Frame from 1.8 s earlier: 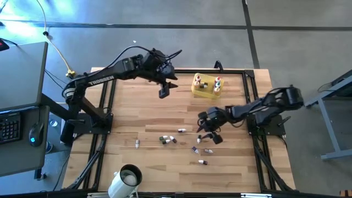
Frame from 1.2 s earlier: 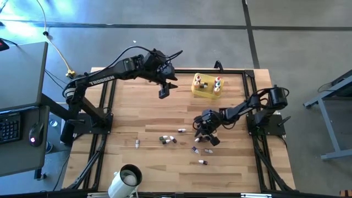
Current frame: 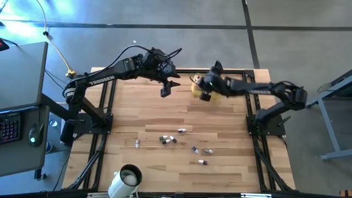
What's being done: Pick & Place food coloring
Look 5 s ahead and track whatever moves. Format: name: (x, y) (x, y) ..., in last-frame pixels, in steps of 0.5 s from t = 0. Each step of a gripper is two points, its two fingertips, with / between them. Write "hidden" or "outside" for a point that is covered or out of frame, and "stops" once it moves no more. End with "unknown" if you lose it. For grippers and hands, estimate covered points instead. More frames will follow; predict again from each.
green dye bottle: (163, 138) (163, 138) (163, 138) (163, 138) (163, 138) (163, 138) (163, 138) (163, 138) (163, 138) (163, 137) (171, 127)
robot's left gripper: (180, 77)/(180, 84) (179, 78)/(179, 85) (178, 94)/(178, 100) (171, 116)/(171, 123) (165, 127)/(165, 134) (161, 129)/(162, 135) stops
robot's right gripper: (201, 83)/(202, 80) (203, 80)/(204, 78) (205, 90)/(205, 88) (206, 109)/(206, 107) (194, 113)/(194, 111) (188, 116)/(188, 114) (187, 115)/(187, 112) (181, 113)/(181, 111) (182, 114)/(182, 108) (180, 126)/(180, 120) (180, 124)/(180, 119)

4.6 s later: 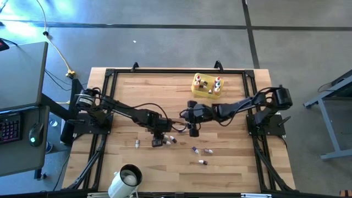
green dye bottle: (163, 137) (172, 124) (181, 111) (193, 98) hidden hidden hidden (205, 87) stops
robot's left gripper: (162, 132)/(162, 138) (162, 132)/(162, 138) (164, 131)/(164, 134) (194, 101)/(194, 104) (204, 86)/(205, 89) (204, 85)/(205, 88) (205, 84)/(207, 90) (183, 74)/(185, 81) (164, 80)/(166, 86) (158, 88)/(160, 95) (159, 91)/(160, 97)
robot's right gripper: (180, 125)/(180, 118) (180, 124)/(180, 119) (188, 117)/(188, 112) (206, 105)/(208, 100) (217, 90)/(221, 86) (217, 91)/(221, 87) (217, 91)/(221, 87) (200, 108)/(201, 103) (184, 123)/(184, 119) (177, 135)/(176, 131) (175, 133)/(174, 129)

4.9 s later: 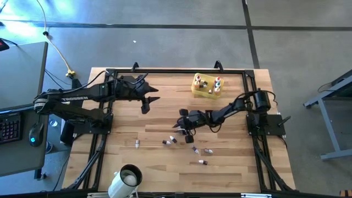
dark purple dye bottle: (182, 130) (182, 130) (182, 130) (181, 130) (181, 129) (183, 126) (185, 116) (199, 88) (202, 83) hidden hidden
robot's right gripper: (174, 133)/(173, 129) (182, 131)/(181, 127) (179, 132)/(178, 128) (177, 131)/(177, 128) (178, 131)/(177, 129) (178, 129)/(178, 127) (178, 119)/(178, 117) (199, 87)/(200, 85) (202, 82)/(203, 80) (202, 86)/(203, 85) (203, 88)/(205, 85)

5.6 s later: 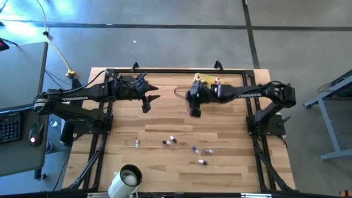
white-capped dark dye bottle: (173, 140) (173, 140) (173, 140) (173, 140) (173, 140) (173, 130) hidden hidden hidden (210, 90) (210, 90)
robot's left gripper: (159, 89)/(161, 95) (159, 88)/(161, 95) (159, 90)/(161, 96) (160, 91)/(161, 98) (160, 92)/(161, 98) (160, 92)/(161, 98) (160, 92)/(161, 98) (160, 91)/(161, 98) (160, 91)/(161, 98) (156, 98)/(158, 103) (139, 119)/(144, 122)
robot's right gripper: (187, 102)/(187, 98) (180, 132)/(179, 127) (174, 138)/(175, 133) (173, 142)/(174, 137) (173, 143)/(173, 138) (173, 134)/(173, 131) (199, 88)/(201, 86) (204, 87)/(206, 85) (198, 90)/(201, 85) (188, 111)/(189, 105) (191, 113)/(191, 107)

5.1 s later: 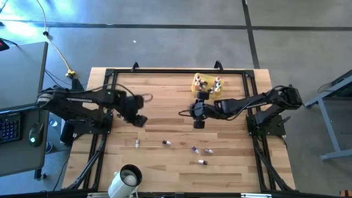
pale grey dye bottle: (137, 144) (137, 144) (137, 144) (137, 144) hidden hidden (197, 87) hidden hidden (208, 86) (208, 86)
robot's left gripper: (138, 124)/(142, 126) (134, 139)/(139, 142) (134, 141)/(140, 144) (137, 142)/(139, 143) (148, 132)/(150, 134) (187, 101)/(187, 103) (198, 87)/(198, 89) (207, 86)/(208, 88) (207, 85)/(209, 89) (198, 79)/(200, 84) (171, 85)/(172, 90)
robot's right gripper: (190, 111)/(191, 106) (188, 105)/(189, 99) (181, 99)/(183, 93) (183, 95)/(184, 89) (196, 89)/(200, 84) (214, 83)/(219, 79) (216, 84)/(221, 80) (220, 85)/(225, 81) (219, 89)/(224, 84) (217, 96)/(221, 91) (210, 115)/(213, 111)

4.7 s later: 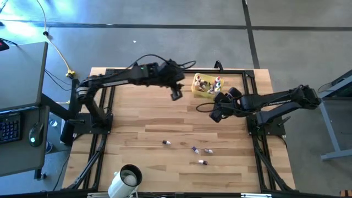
grey-labelled dye bottle: (208, 151) (208, 151) (208, 151) (208, 151) (208, 151) (208, 151) (208, 149) (206, 127) (203, 93) hidden hidden
robot's left gripper: (182, 79)/(184, 84) (165, 91)/(166, 97) (170, 111)/(169, 116) stops
robot's right gripper: (215, 103)/(219, 98) (203, 119)/(205, 114) (198, 134)/(199, 129) (208, 152)/(207, 148) (208, 149)/(208, 144) (207, 152)/(207, 148) (208, 151)/(207, 147) (200, 133)/(200, 130) (200, 91)/(202, 89) (199, 85)/(202, 81) (192, 103)/(194, 97)

